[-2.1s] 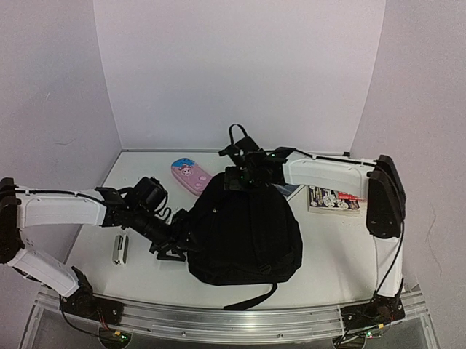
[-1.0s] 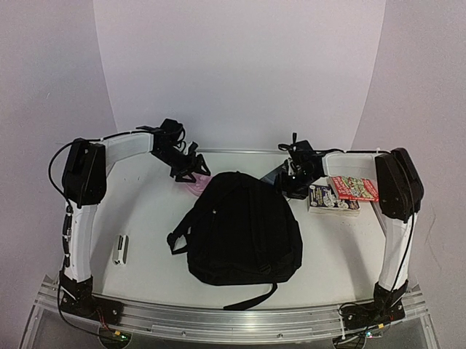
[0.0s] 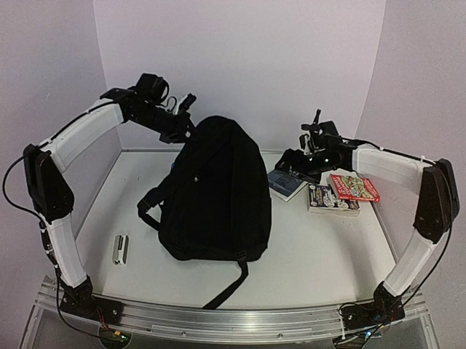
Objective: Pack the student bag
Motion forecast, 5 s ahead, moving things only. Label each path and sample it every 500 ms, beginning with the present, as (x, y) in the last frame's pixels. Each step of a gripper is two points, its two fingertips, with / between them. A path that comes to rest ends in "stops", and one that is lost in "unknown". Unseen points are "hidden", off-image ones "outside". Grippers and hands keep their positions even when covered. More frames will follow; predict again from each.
black backpack: (215, 195) (191, 161) (212, 194) (234, 227) (242, 240) (242, 240) (242, 240) (239, 237) (230, 233) (226, 230) (225, 230)
left gripper: (195, 137)/(197, 135) (199, 127)/(201, 124) (189, 159)/(199, 154) (179, 192)/(197, 185) (173, 218)/(190, 209) (173, 232)/(185, 222) (176, 234)/(184, 228) (177, 235)/(179, 232) (169, 234)/(172, 231) (161, 234)/(166, 229) (175, 180)/(194, 174)
right gripper: (288, 173)/(275, 167) (297, 160)/(282, 153) (286, 185)/(272, 176) (274, 211)/(262, 199) (267, 236)/(258, 226) (267, 249)/(260, 242) (271, 246)/(267, 241) (279, 237)/(277, 234) (290, 226)/(288, 223) (296, 209)/(294, 206) (293, 201)/(291, 198)

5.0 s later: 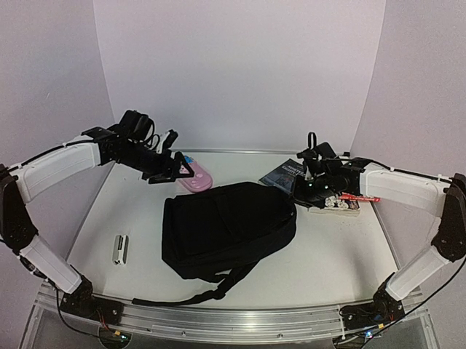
black backpack: (225, 230) (225, 230) (225, 230) (225, 230) (225, 230) (219, 236) (210, 241) stops
left gripper: (175, 180)/(194, 174) (246, 201)/(260, 196) (280, 219)/(289, 214) (283, 217)/(288, 213) (279, 224)/(282, 221) (259, 230)/(262, 228) (234, 254)/(236, 251) (251, 238)/(257, 235) (263, 230)/(270, 227) (261, 238)/(267, 235) (259, 251)/(262, 248)
right gripper: (293, 201)/(291, 198) (293, 201)/(291, 198) (293, 200)/(291, 197) (291, 198)/(289, 195) (292, 198)/(290, 196) (288, 195)/(285, 192) (276, 195)/(274, 192) (268, 196)/(266, 193) (268, 194)/(266, 191) (268, 193)/(266, 190) (257, 189)/(255, 186)

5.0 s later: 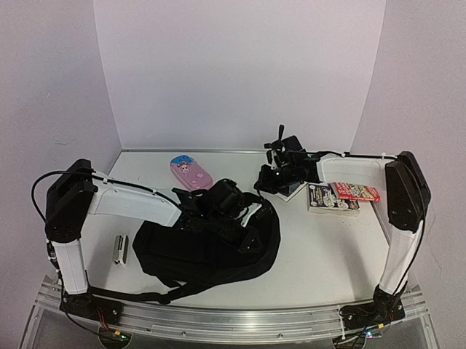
left gripper: (259, 252)/(262, 249) (263, 244)/(274, 241) (265, 248)/(275, 243) (279, 264)/(284, 261) (284, 269)/(287, 266) (284, 269)/(287, 266) (278, 247)/(291, 242) (248, 218)/(259, 214) (242, 224)/(253, 217) (251, 225)/(260, 217) (258, 224)/(263, 219)
right gripper: (256, 189)/(254, 186) (254, 188)/(252, 185) (257, 190)/(255, 187) (244, 189)/(242, 186) (219, 195)/(217, 192) (212, 197)/(210, 194) (241, 173)/(229, 166) (289, 209)/(273, 203) (282, 231)/(273, 222) (282, 235)/(279, 231) (284, 234)/(281, 231)

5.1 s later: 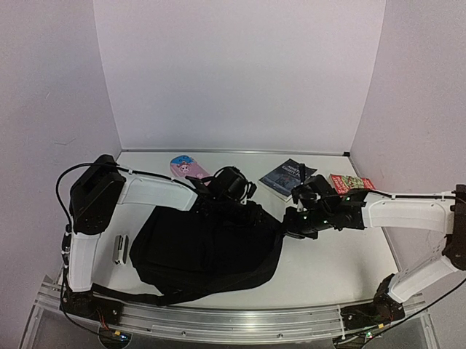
left gripper: (259, 223)/(263, 220) (248, 215)/(251, 213) (213, 202)/(215, 199) (173, 204)/(176, 201) (159, 204)/(162, 201) (163, 206)/(169, 202) (161, 206)/(178, 194) (157, 208)/(177, 192) (156, 213)/(176, 197) (158, 219)/(175, 208) (159, 223)/(174, 217)
right gripper: (284, 233)/(282, 230) (286, 233)/(284, 230) (288, 232)/(286, 229) (288, 230)/(286, 227) (289, 223)/(287, 220) (285, 211)/(280, 206) (263, 209)/(249, 200) (210, 238)/(198, 231) (224, 237)/(212, 230) (282, 216)/(270, 207) (335, 199)/(324, 189)

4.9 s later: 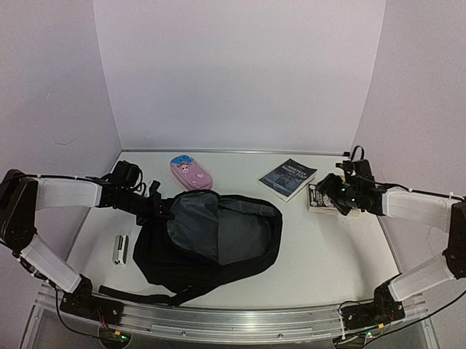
red paperback book: (353, 188) (353, 188) (353, 188) (352, 187) (350, 181) (351, 160) (298, 174) (251, 186) (243, 195) (236, 203) (235, 211)
left gripper: (159, 223)/(174, 217) (159, 223)/(174, 217) (159, 223)/(174, 217) (159, 222)/(175, 216) (158, 222)/(174, 216) (160, 216)/(177, 207) (185, 187)/(197, 182) (207, 163)/(214, 160) (212, 171)/(218, 168) (217, 180)/(221, 177) (218, 190)/(221, 188)
right gripper: (328, 199)/(316, 188) (357, 199)/(349, 190) (359, 199)/(354, 190) (357, 194)/(353, 189) (358, 186)/(356, 181) (358, 161)/(357, 157) (306, 169)/(304, 166) (259, 178)/(257, 174) (251, 184)/(249, 181) (243, 191)/(241, 188) (242, 185)/(237, 182)

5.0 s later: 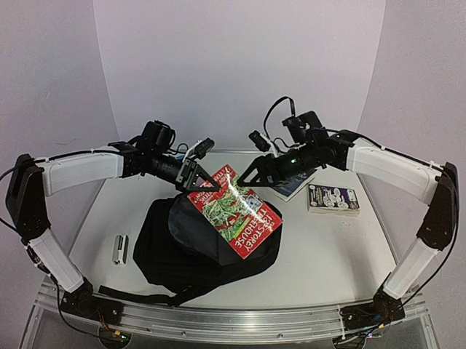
black backpack: (205, 238) (205, 238) (205, 238) (205, 238) (205, 238) (205, 238) (204, 237) (197, 233) (188, 232) stops
red paperback book: (235, 211) (221, 159) (219, 156) (231, 165) (245, 177) (260, 189) (254, 211) (243, 218) (215, 217) (191, 225) (182, 225)
left gripper: (218, 190)/(221, 188) (197, 146)/(199, 143) (194, 142)/(196, 140) (187, 163)/(192, 159) (179, 190)/(187, 185) (171, 216)/(183, 211) (171, 217)/(180, 213) (182, 184)/(185, 181) (192, 173)/(194, 170) (200, 169)/(202, 167) (210, 171)/(213, 169)
right gripper: (242, 185)/(237, 182) (263, 157)/(257, 151) (247, 159)/(244, 156) (254, 168)/(251, 165) (267, 177)/(265, 175) (280, 187)/(278, 184) (273, 208)/(271, 205) (261, 215)/(259, 212) (231, 213)/(228, 210) (207, 222)/(205, 218) (202, 223)/(198, 216)

